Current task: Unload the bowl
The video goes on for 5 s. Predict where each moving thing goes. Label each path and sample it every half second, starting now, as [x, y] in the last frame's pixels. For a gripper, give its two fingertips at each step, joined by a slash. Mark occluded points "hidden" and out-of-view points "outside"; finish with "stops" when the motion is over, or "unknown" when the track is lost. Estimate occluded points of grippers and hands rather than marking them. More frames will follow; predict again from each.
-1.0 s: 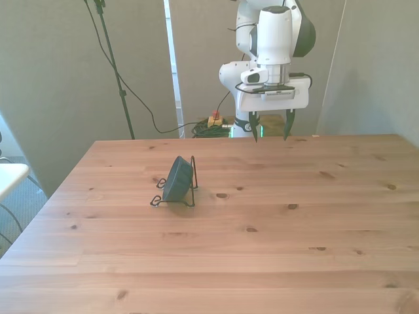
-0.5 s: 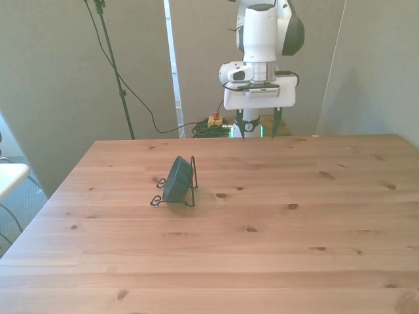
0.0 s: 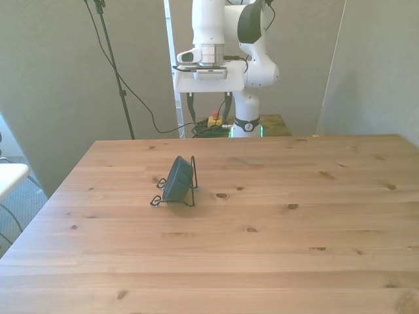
dark teal bowl: [178, 179] [178, 179] [178, 179] [178, 179] [178, 179] [178, 178] [172, 170] [160, 151] [191, 148] [223, 145] [234, 147]
gripper: [199, 124]/[225, 123] [167, 135]/[195, 133] [168, 162]/[193, 150] [161, 172]/[183, 155] [171, 171]/[188, 156] [190, 170]/[197, 163] [180, 159]/[180, 159] [173, 139]/[173, 139] [206, 115]/[206, 115] [248, 127]/[248, 127] [248, 150]/[248, 150]

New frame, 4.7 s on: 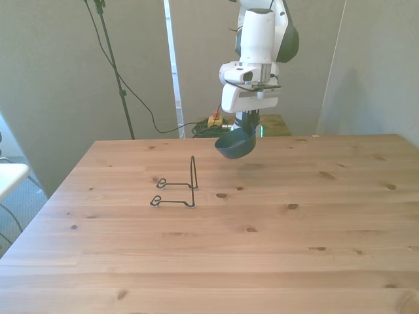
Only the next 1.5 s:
dark teal bowl: [236, 143] [233, 150] [230, 157] [227, 164]
gripper: [249, 137]/[249, 137] [246, 155]/[246, 155] [242, 159]/[242, 159] [235, 159]/[245, 158]

